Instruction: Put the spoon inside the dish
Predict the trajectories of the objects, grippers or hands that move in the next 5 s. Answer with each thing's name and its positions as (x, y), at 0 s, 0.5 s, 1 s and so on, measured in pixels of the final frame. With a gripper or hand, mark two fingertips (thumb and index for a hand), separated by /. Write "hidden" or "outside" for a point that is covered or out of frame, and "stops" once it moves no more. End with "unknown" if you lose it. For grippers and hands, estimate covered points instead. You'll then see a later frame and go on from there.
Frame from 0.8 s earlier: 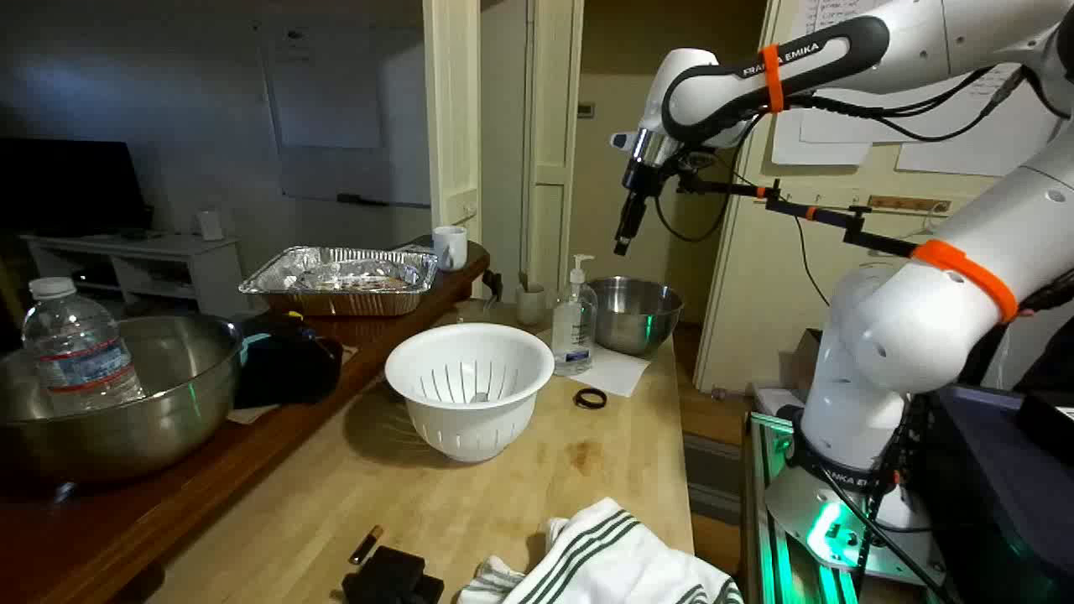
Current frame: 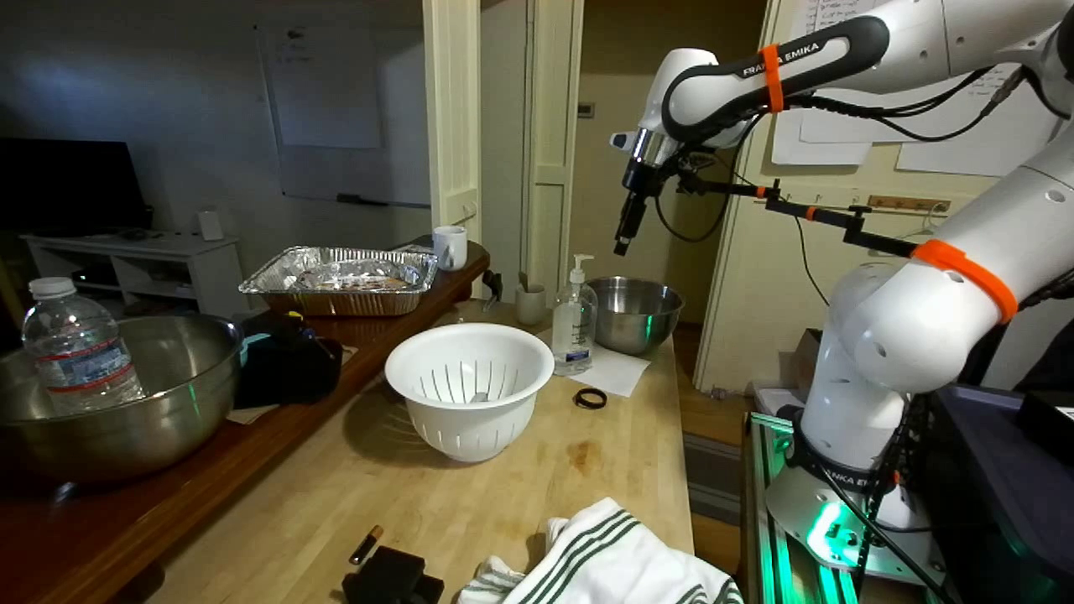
gripper: (619, 241)/(619, 255) (619, 241)/(619, 255) (619, 241)/(619, 255) (619, 241)/(619, 255) (607, 237)/(614, 254) (575, 250)/(597, 271) (553, 265)/(581, 283) (530, 273)/(561, 293) (519, 296)/(549, 316) (512, 323)/(543, 342) (492, 322)/(522, 344)

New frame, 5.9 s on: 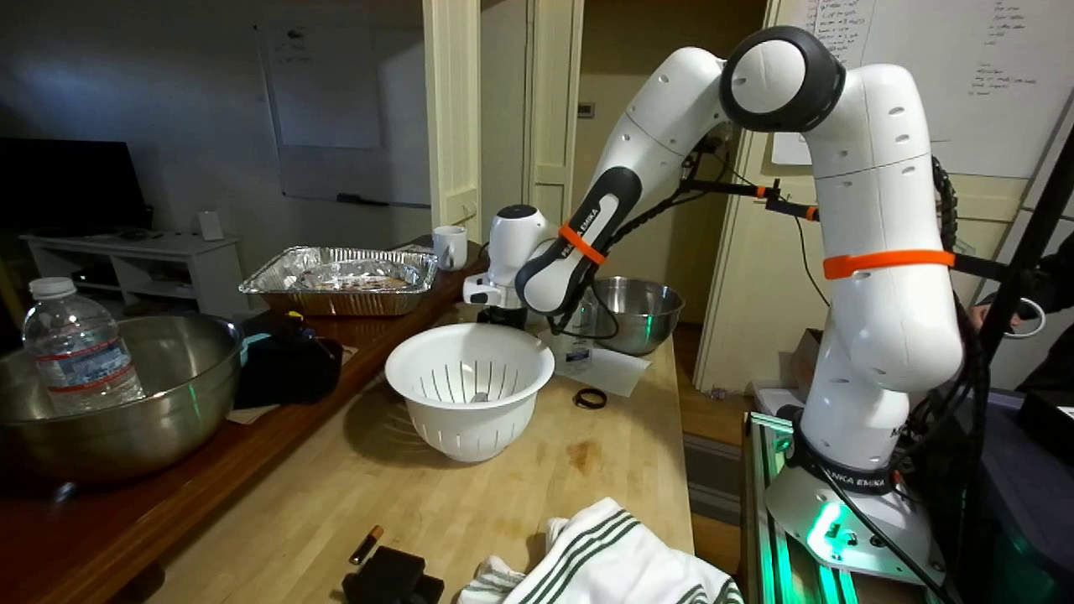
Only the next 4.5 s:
metal spoon: hidden hidden hidden hidden hidden (472, 299) (459, 307) (442, 316) (467, 359) (465, 384)
human hand: (997, 309)/(1014, 325) (991, 301)/(1005, 318) (986, 293)/(997, 311) (989, 280)/(997, 299) (1025, 246)/(1029, 264) (1060, 212)/(1061, 230) (1059, 240)/(1057, 257) (1048, 284)/(1045, 299) (1044, 295)/(1059, 307) (1056, 283)/(1068, 299)
gripper: (490, 354)/(520, 373) (493, 362)/(522, 379) (502, 374)/(517, 383) (505, 375)/(508, 377) (498, 329)/(501, 331) (486, 300)/(489, 303) (439, 296)/(443, 299) (432, 320)/(437, 323) (465, 363)/(470, 365) (467, 389)/(471, 391)

